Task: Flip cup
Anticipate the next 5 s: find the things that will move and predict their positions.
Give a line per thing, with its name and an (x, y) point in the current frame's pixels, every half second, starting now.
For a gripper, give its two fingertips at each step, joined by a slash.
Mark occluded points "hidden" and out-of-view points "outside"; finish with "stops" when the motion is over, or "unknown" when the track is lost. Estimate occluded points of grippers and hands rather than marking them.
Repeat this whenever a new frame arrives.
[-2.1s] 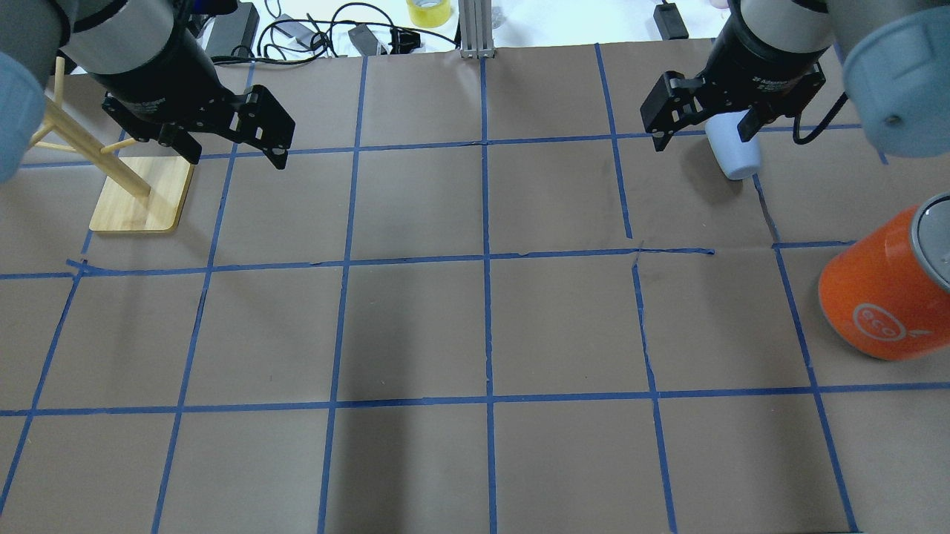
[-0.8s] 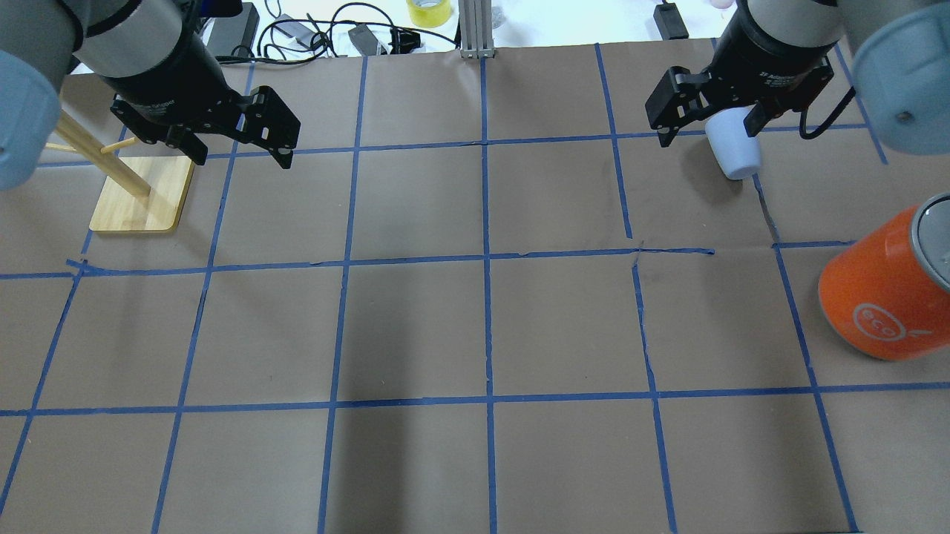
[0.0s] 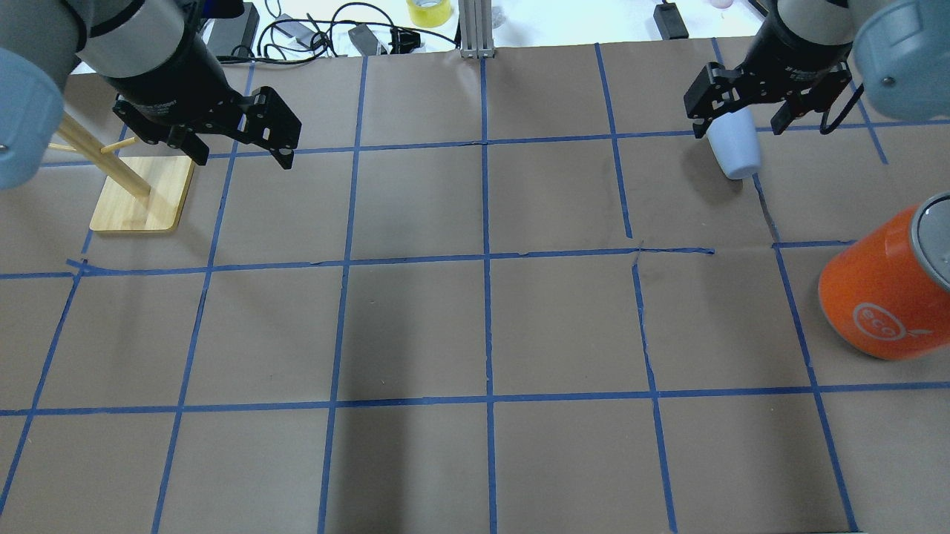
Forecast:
light blue cup: (733, 144) (733, 144) (733, 144) (734, 143) (732, 140) (675, 137) (600, 145) (540, 168) (497, 193) (476, 209) (460, 222)
robot's right gripper: (705, 131)/(776, 128) (738, 134)/(795, 128) (723, 152)/(772, 147) (717, 155)/(763, 150) (716, 153)/(753, 147) (663, 151)/(694, 132) (585, 172)/(598, 140) (540, 195)/(536, 159) (500, 221)/(489, 185) (475, 238)/(466, 202) (470, 243)/(464, 205)

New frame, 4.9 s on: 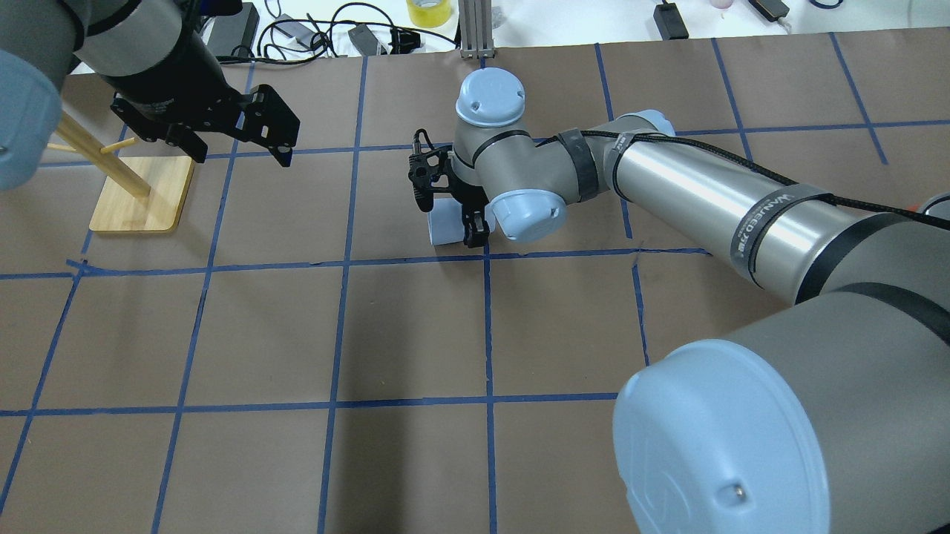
robot's left gripper: (209, 157)/(285, 159) (209, 157)/(286, 160) (210, 158)/(286, 160) (209, 157)/(286, 159) (208, 156)/(284, 160) (224, 143)/(297, 144) (299, 199)/(351, 180) (359, 221)/(396, 198) (400, 227)/(430, 201) (430, 228)/(459, 197) (444, 225)/(471, 195)
robot's right gripper: (470, 242)/(464, 206) (472, 242)/(466, 198) (494, 205)/(492, 156) (577, 157)/(591, 104) (650, 143)/(689, 96) (690, 131)/(766, 114) (700, 122)/(787, 122) stops

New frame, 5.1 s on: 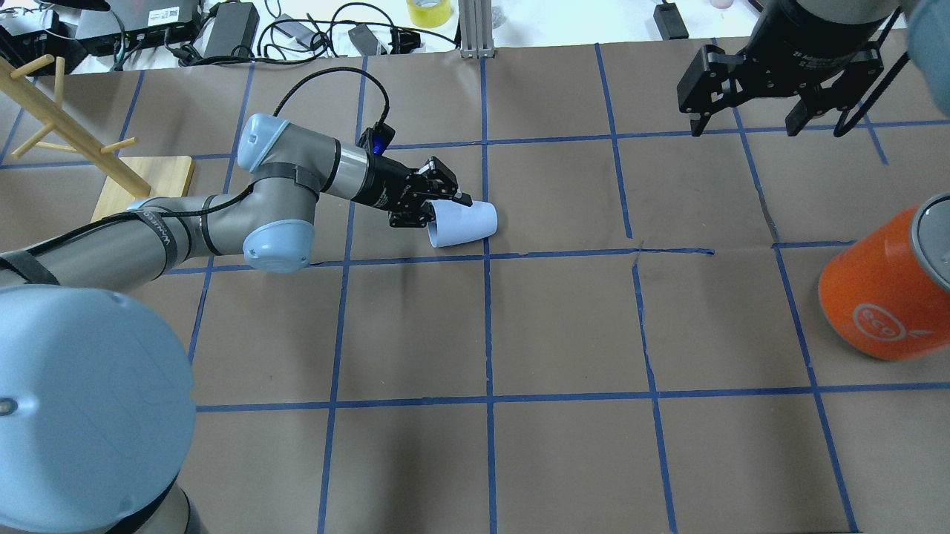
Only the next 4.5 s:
light blue cup: (462, 223) (454, 194) (426, 173) (355, 167) (280, 161) (267, 163) (274, 167) stops
robot's left gripper: (451, 220)/(471, 197) (462, 184)/(464, 181) (442, 151)/(444, 148) (375, 153)/(377, 152) (299, 156)/(302, 156) (287, 166)/(289, 167) (287, 168)/(293, 169) (254, 153)/(296, 158) (235, 145)/(303, 153) (249, 156)/(325, 166)
robot's right gripper: (698, 128)/(786, 128) (698, 132)/(785, 132) (698, 134)/(785, 134) (700, 136)/(787, 136) (700, 143)/(788, 143) (700, 144)/(788, 144) (699, 144)/(787, 144) (699, 145)/(787, 145) (698, 144)/(786, 144) (679, 122)/(763, 126)

